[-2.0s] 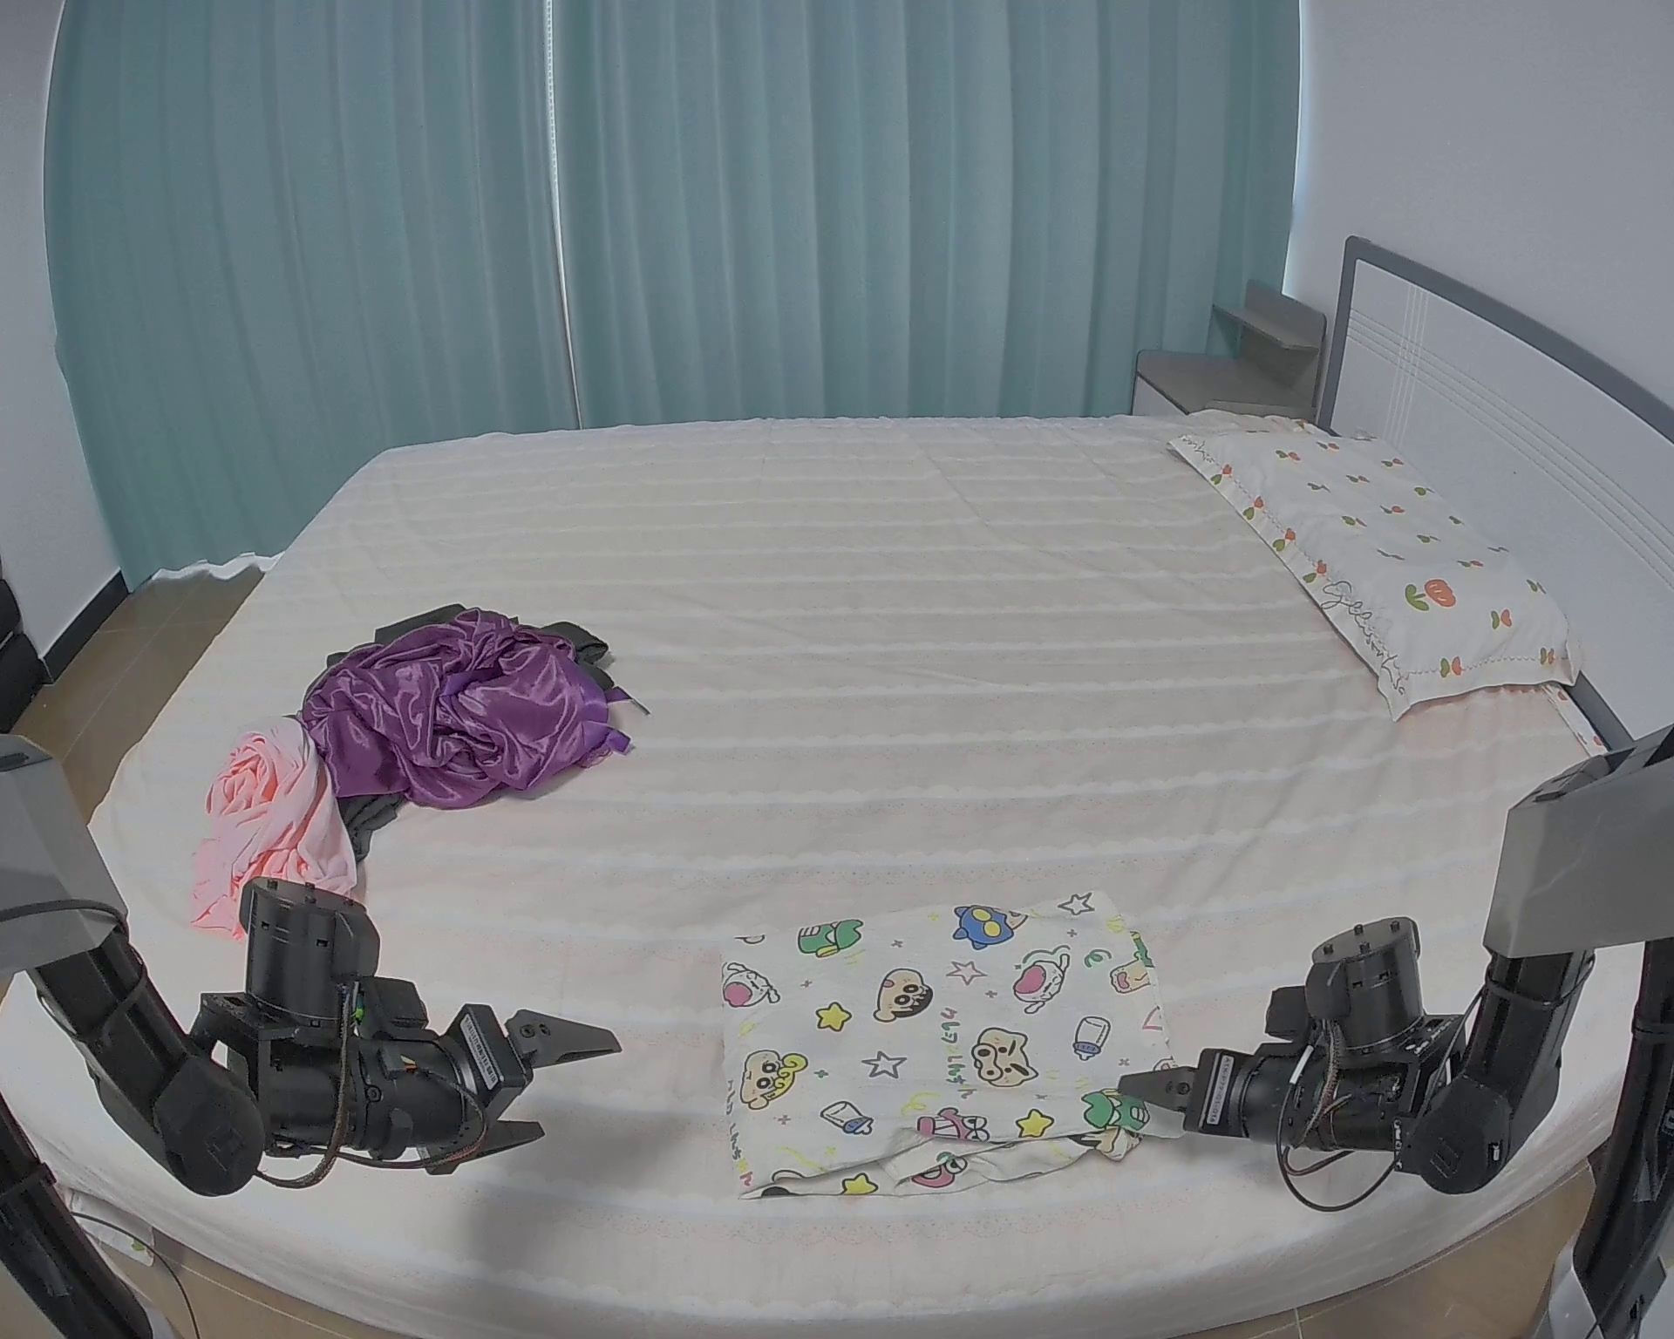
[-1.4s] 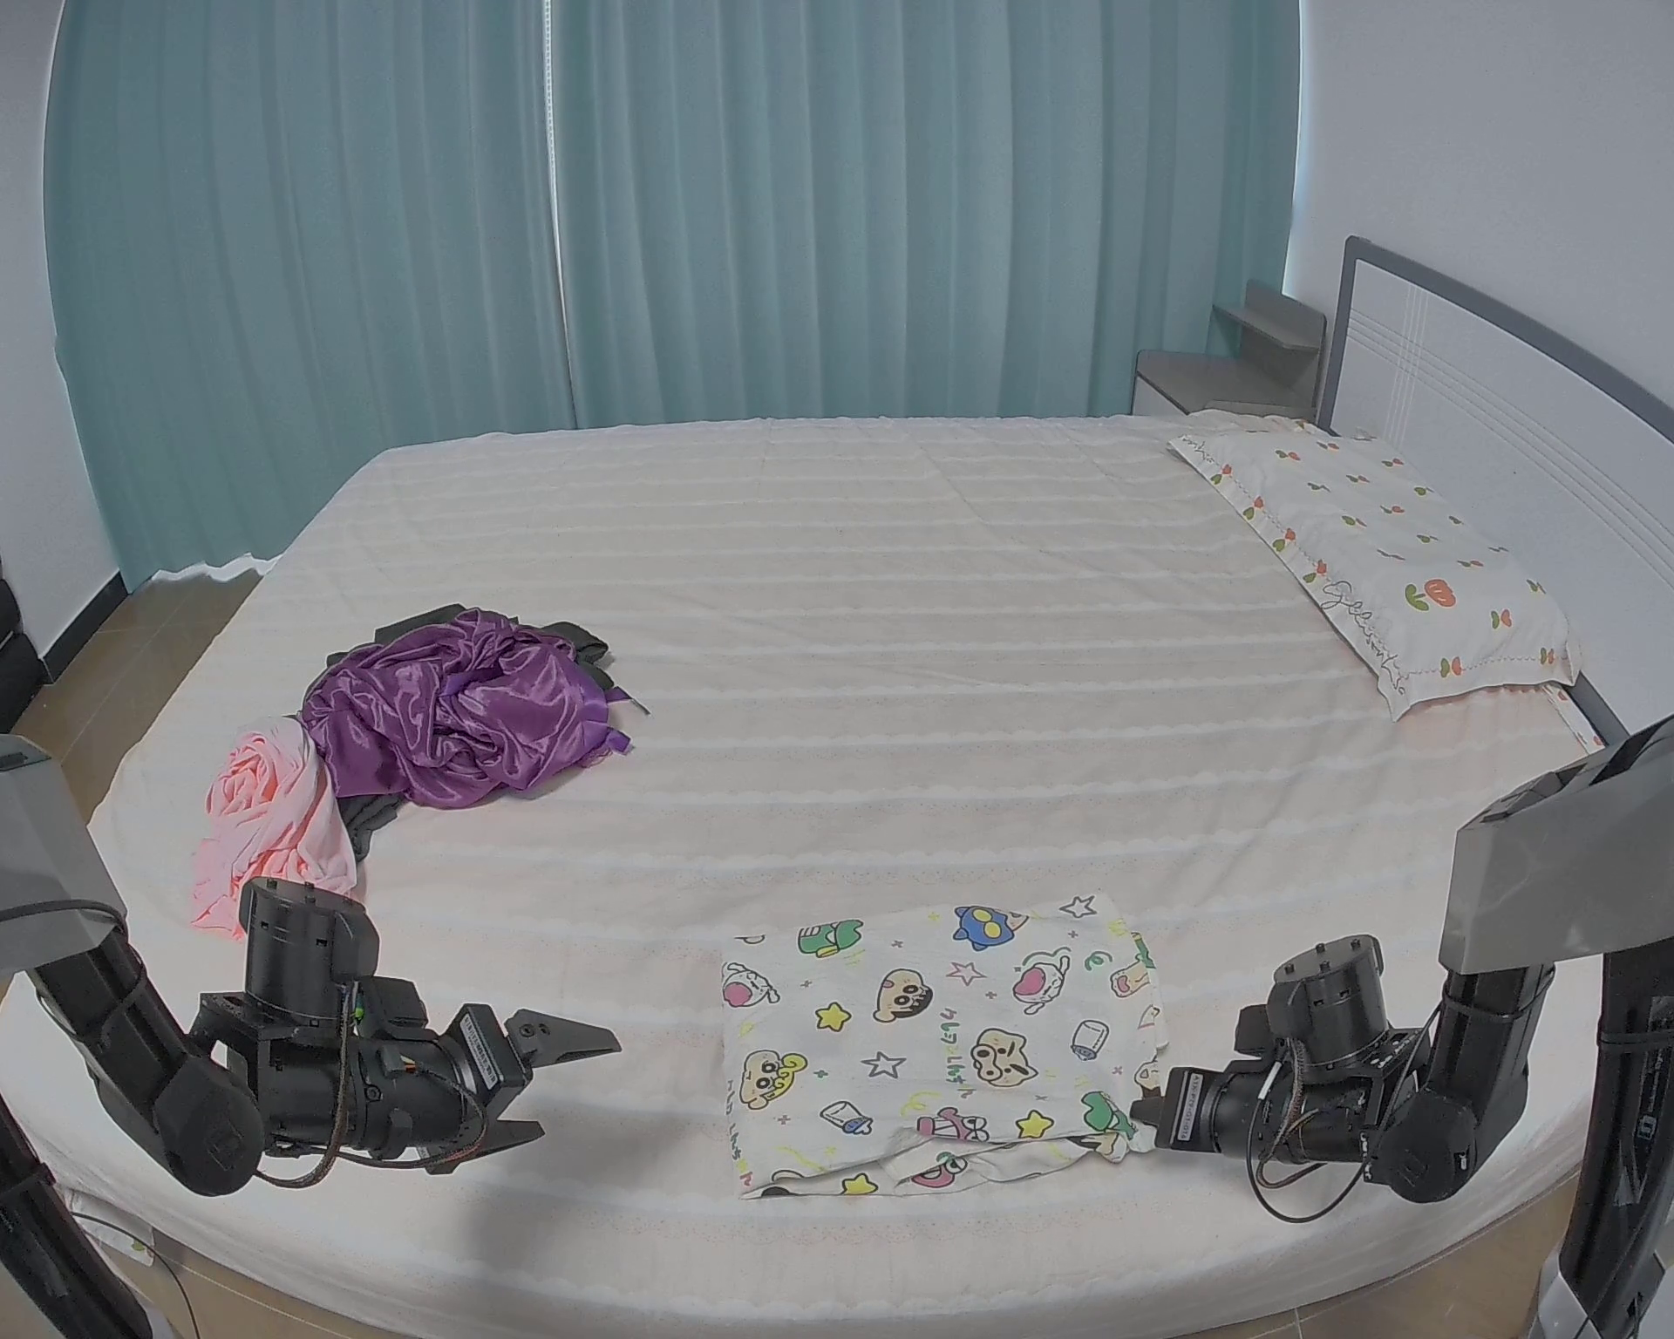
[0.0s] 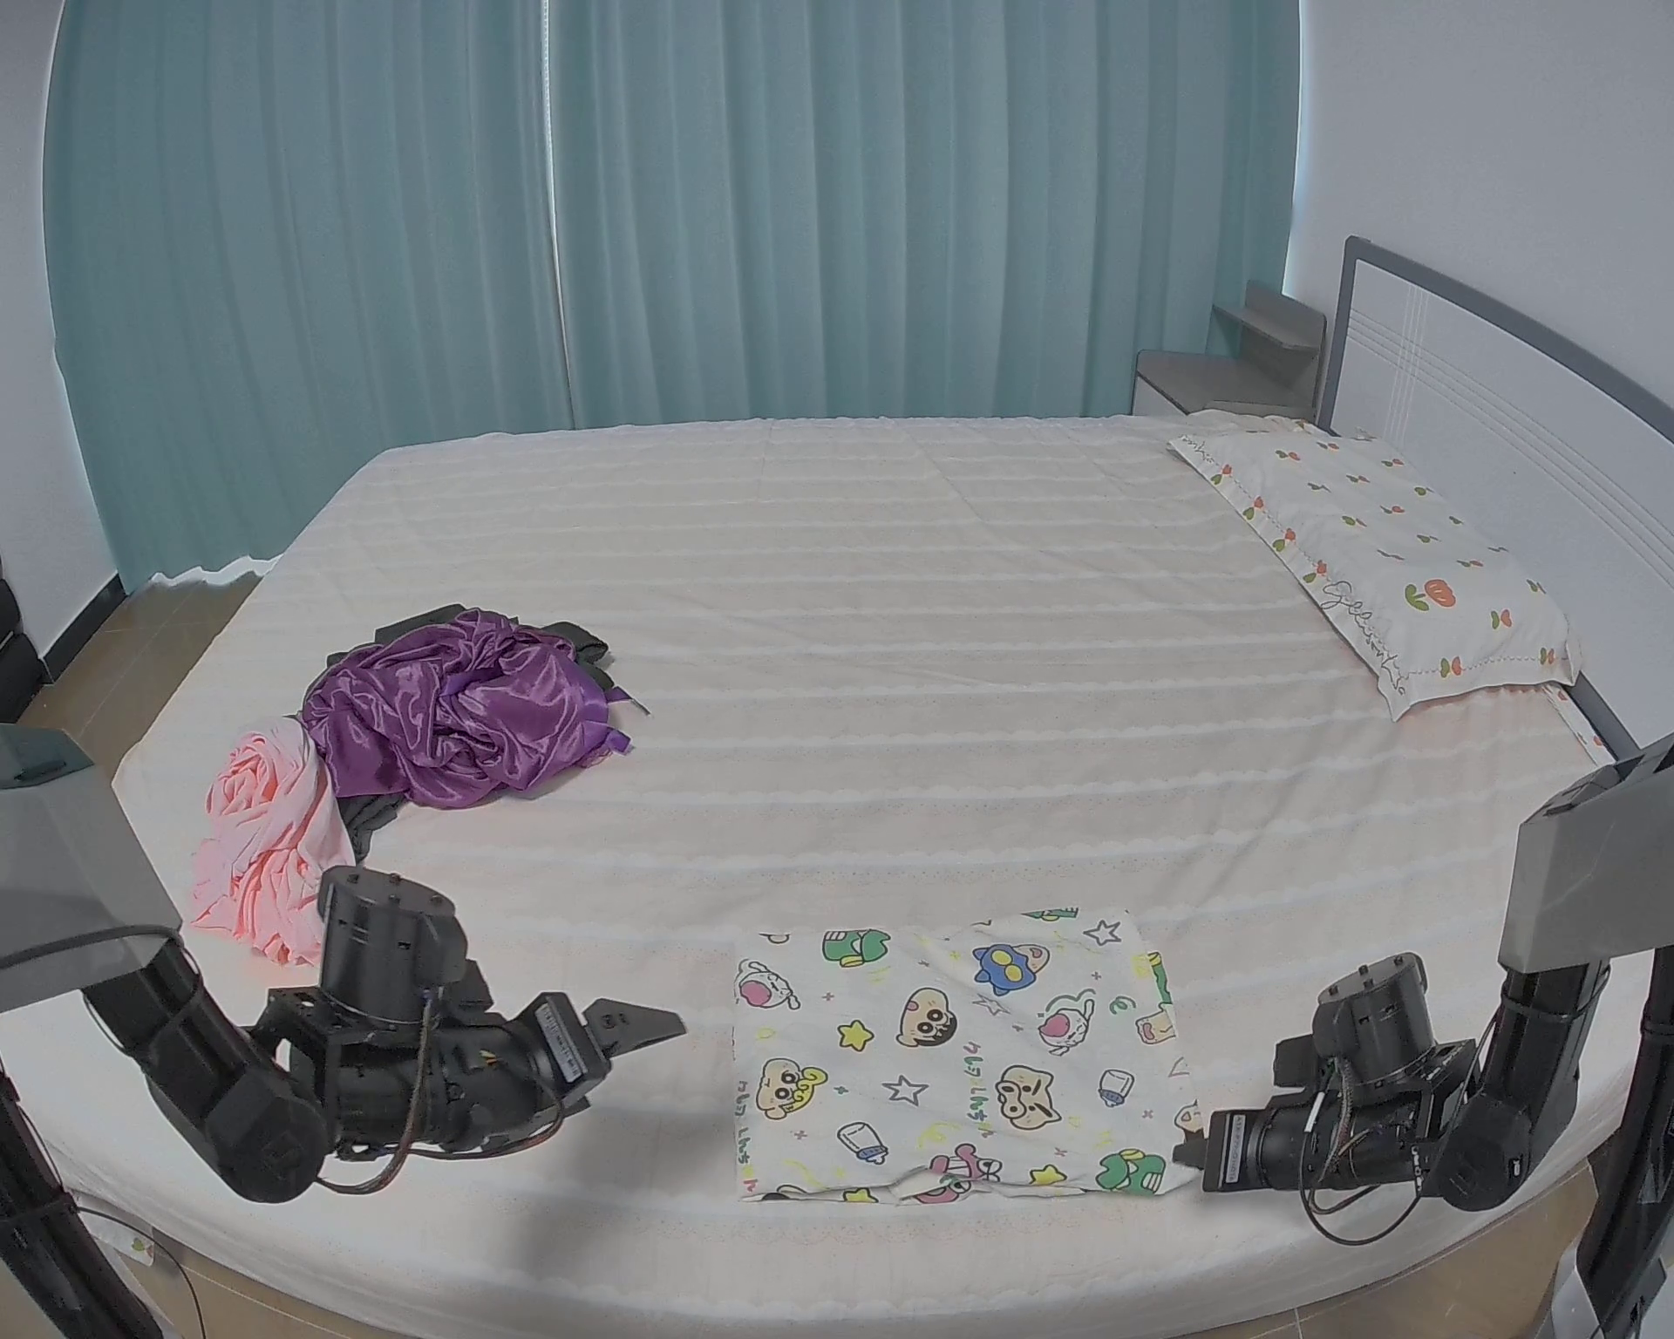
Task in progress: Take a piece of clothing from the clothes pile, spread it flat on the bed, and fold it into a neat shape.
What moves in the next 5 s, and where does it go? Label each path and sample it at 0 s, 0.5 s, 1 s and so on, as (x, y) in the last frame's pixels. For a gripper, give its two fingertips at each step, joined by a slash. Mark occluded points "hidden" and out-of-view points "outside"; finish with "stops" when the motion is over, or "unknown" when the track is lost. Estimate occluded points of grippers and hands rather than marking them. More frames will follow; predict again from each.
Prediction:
robot's left gripper: (595, 1089)/(689, 1020) (686, 1086)/(798, 1037) (676, 1095)/(786, 1047) (701, 1073)/(808, 1027) (720, 1046)/(834, 1023) (782, 1057)/(791, 1055) (777, 1043)/(783, 1042) (758, 1031)/(764, 1029) (747, 1030)/(754, 1028) (730, 1031)/(737, 1029) (727, 1040)/(732, 1039)
robot's right gripper: (1181, 1139)/(1185, 1139) (1190, 1121)/(1193, 1121) (1156, 1153)/(1239, 1151) (1123, 1064)/(1213, 1071) (1062, 1044)/(1154, 1052) (1089, 1047)/(1095, 1048) stops

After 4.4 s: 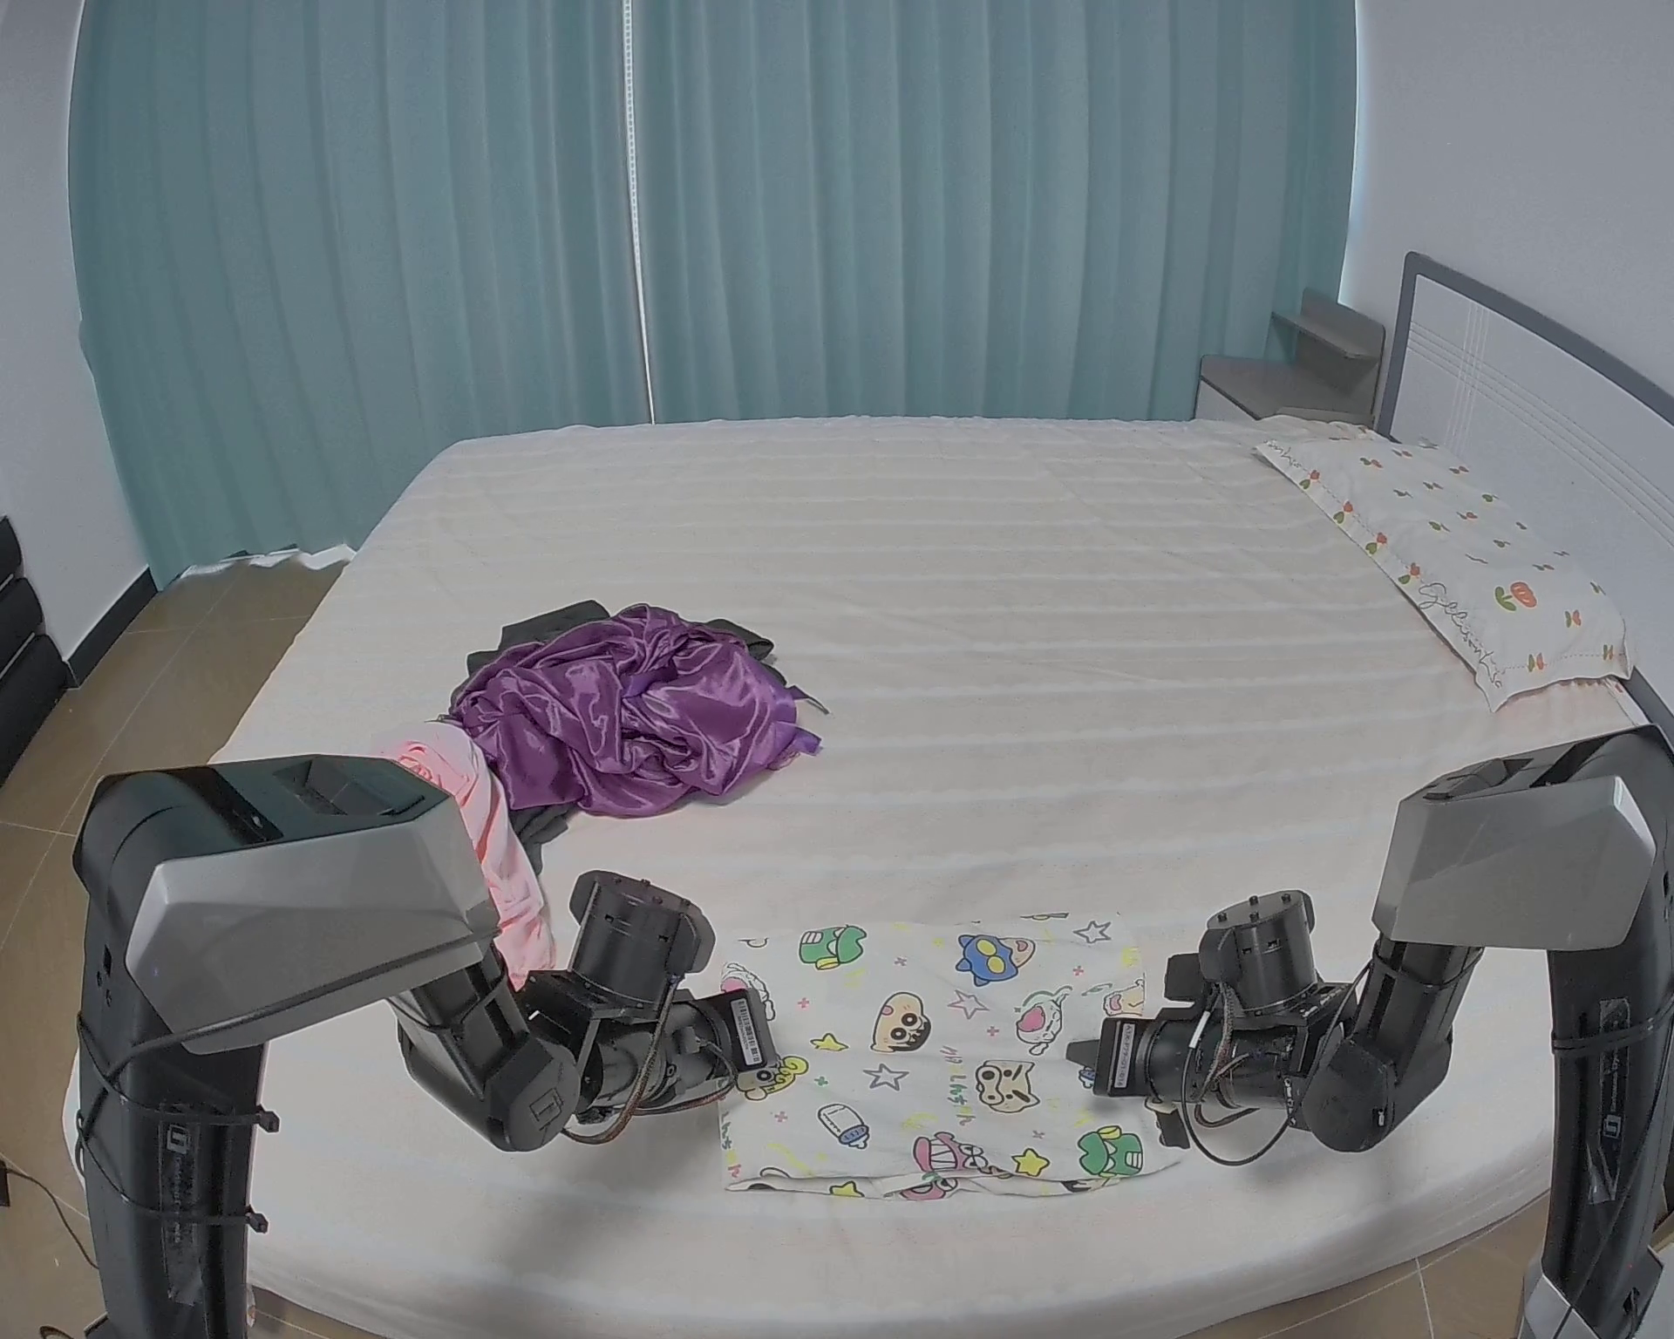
white cartoon-print garment: (942, 1059) (949, 1059) (949, 1065) (949, 1071) (957, 1078) (967, 1082) stops
robot's left gripper: (732, 1029)/(738, 1027) (727, 1039)/(732, 1038) (673, 1050)/(782, 1023) (631, 1078)/(732, 1029) (613, 1108)/(705, 1047) (612, 1109)/(703, 1048) (612, 1108)/(703, 1045) (612, 1103)/(701, 1040) (611, 1108)/(700, 1047) (611, 1110)/(700, 1049) (602, 1097)/(690, 1035)
robot's right gripper: (1084, 1044)/(1091, 1044) (1083, 1044)/(1090, 1045) (1061, 1050)/(1154, 1056) (1094, 1131)/(1187, 1123) (1166, 1178)/(1170, 1177) (1179, 1186)/(1196, 1183) (1162, 1075)/(1250, 1072) (1098, 959)/(1184, 971) (1108, 949)/(1122, 952) (1129, 932)/(1134, 933) (1108, 894)/(1190, 929)

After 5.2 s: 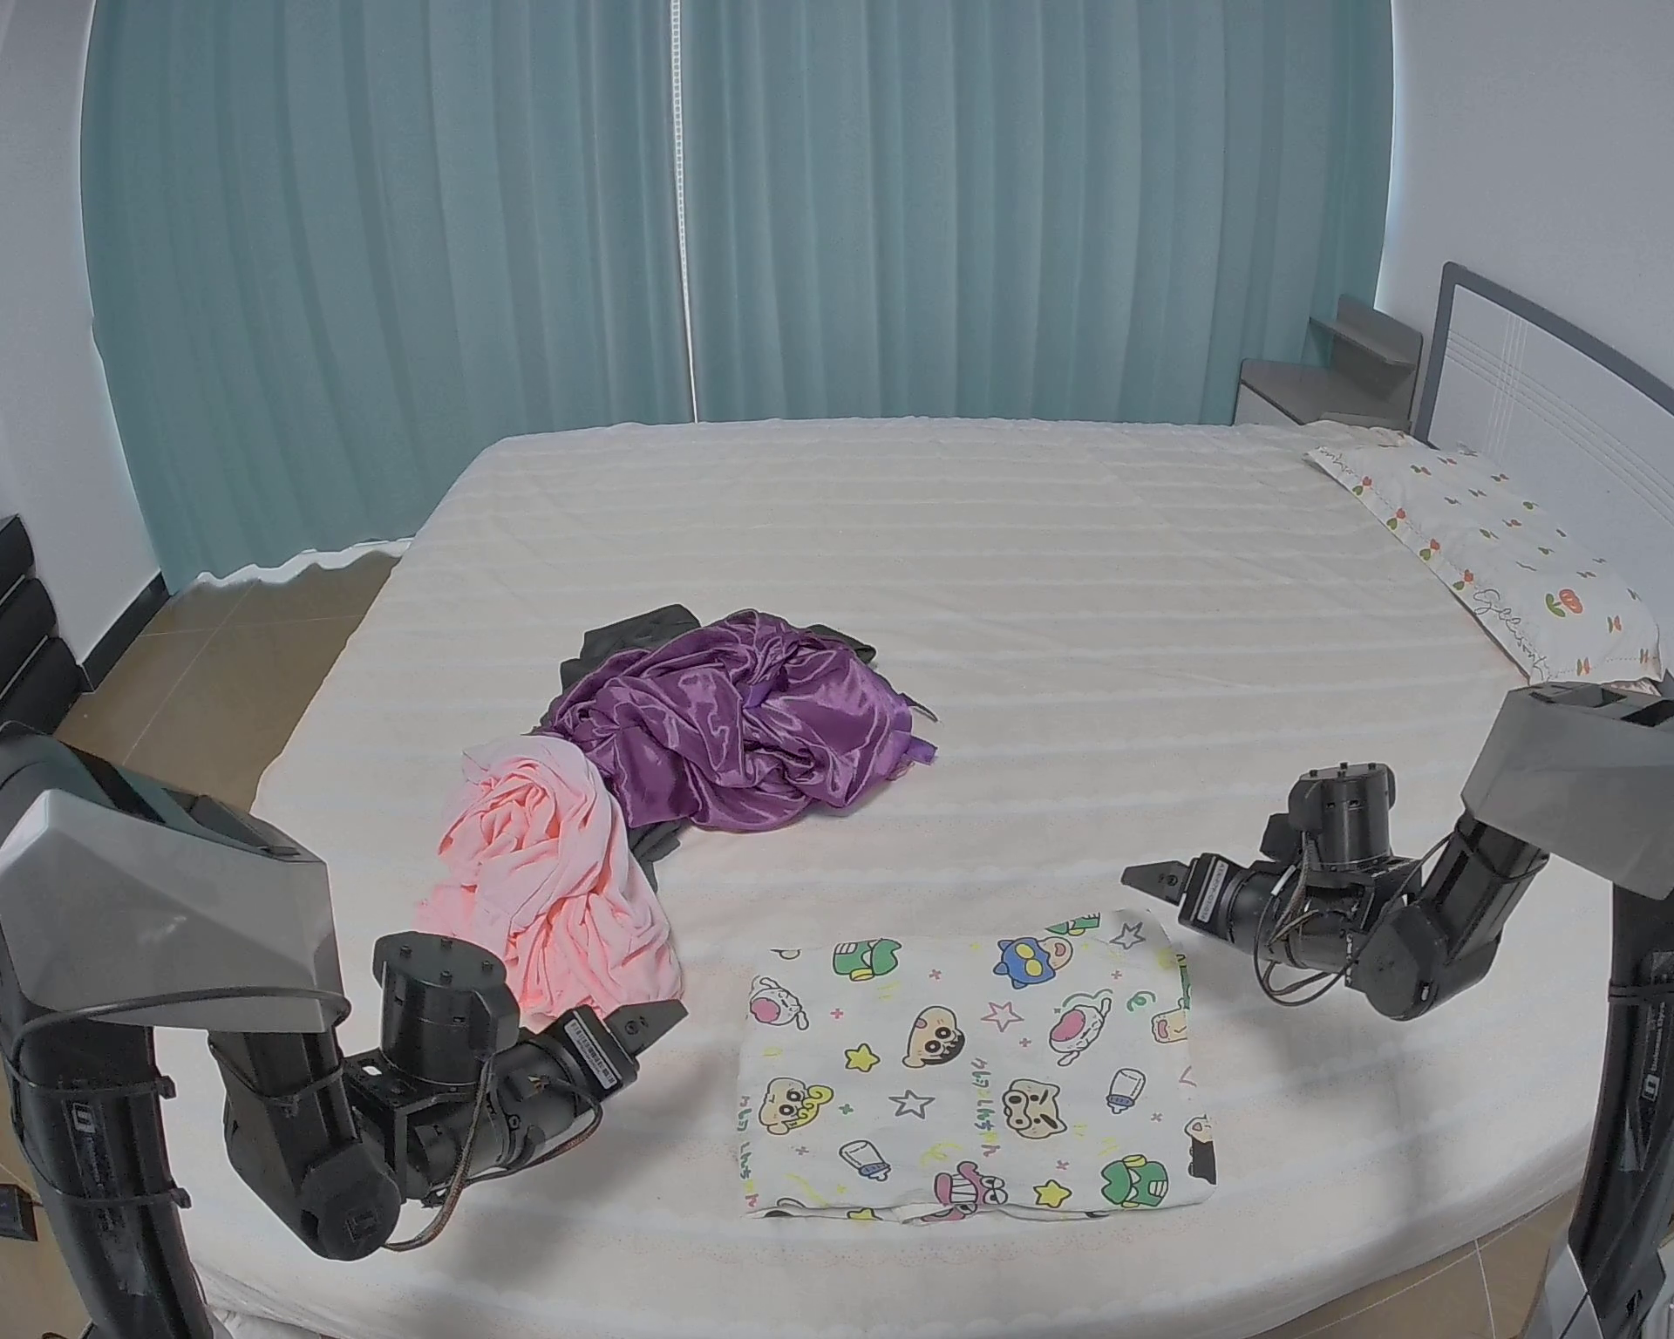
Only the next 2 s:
robot's left gripper: (583, 1069)/(671, 1005) (452, 955)/(561, 906) (224, 951)/(344, 935) outside/(93, 1015) outside/(47, 1082)
robot's right gripper: (1134, 871)/(1216, 910) (1274, 781)/(1355, 826) (1477, 875)/(1553, 879) (1580, 1050)/(1670, 1001) (1561, 1130)/(1661, 1068)

